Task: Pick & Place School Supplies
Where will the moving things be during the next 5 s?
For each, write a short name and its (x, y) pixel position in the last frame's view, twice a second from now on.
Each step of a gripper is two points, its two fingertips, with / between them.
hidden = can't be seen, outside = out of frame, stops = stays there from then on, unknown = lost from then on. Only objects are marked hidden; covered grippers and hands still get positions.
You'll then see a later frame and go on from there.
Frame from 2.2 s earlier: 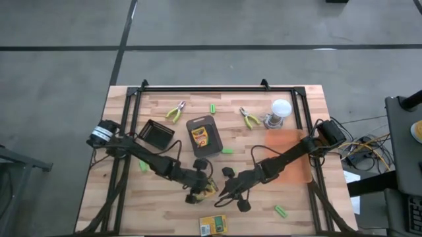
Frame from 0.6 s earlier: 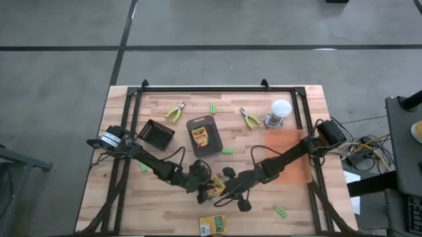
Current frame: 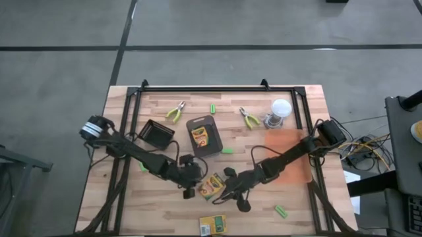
robot's left gripper: (200, 176)/(201, 181) (197, 173)/(196, 178) (198, 174)/(198, 179) (200, 178)/(200, 183) (201, 188)/(200, 192) stops
robot's right gripper: (221, 200)/(220, 197) (220, 197)/(220, 194) (219, 194)/(219, 192) (219, 189)/(219, 187) (218, 184)/(218, 181) (219, 182)/(219, 180) (217, 187)/(217, 185) (216, 191)/(216, 189) (216, 191)/(216, 189) (218, 189)/(218, 186) (219, 187)/(219, 184)

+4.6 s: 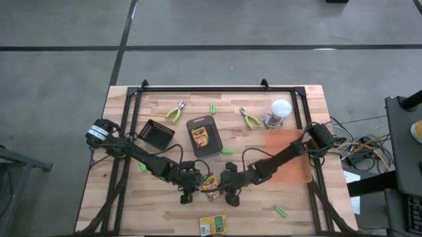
robot's left gripper: (198, 185)/(198, 189) (199, 185)/(200, 190) (200, 189)/(203, 192) (202, 186)/(205, 188) (201, 189)/(204, 191) (202, 189)/(205, 191) (203, 188)/(206, 190) (202, 193)/(205, 195) (202, 192)/(205, 195) (208, 194)/(210, 200) (208, 194)/(209, 199)

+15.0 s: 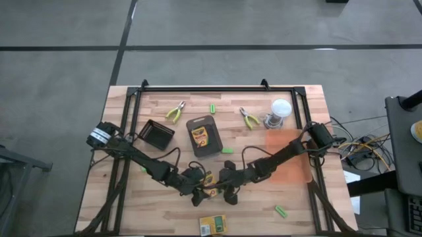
robot's left gripper: (204, 188)/(209, 196) (204, 188)/(209, 196) (204, 188)/(209, 196) (208, 188)/(212, 197) (202, 192)/(208, 198) (201, 193)/(208, 197) (194, 189)/(203, 192) (196, 188)/(204, 190) (197, 186)/(205, 188) (199, 180)/(207, 182) (196, 181)/(205, 183)

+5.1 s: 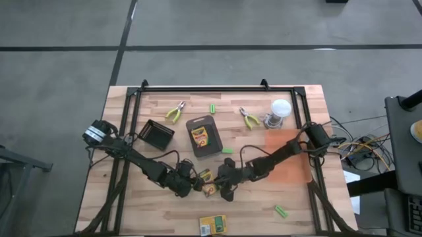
robot's left gripper: (196, 181)/(205, 183) (196, 180)/(204, 182) (197, 178)/(205, 180) (197, 179)/(205, 181) (197, 179)/(206, 181) (202, 179)/(210, 181) (202, 176)/(210, 178) (207, 178)/(214, 181) stops

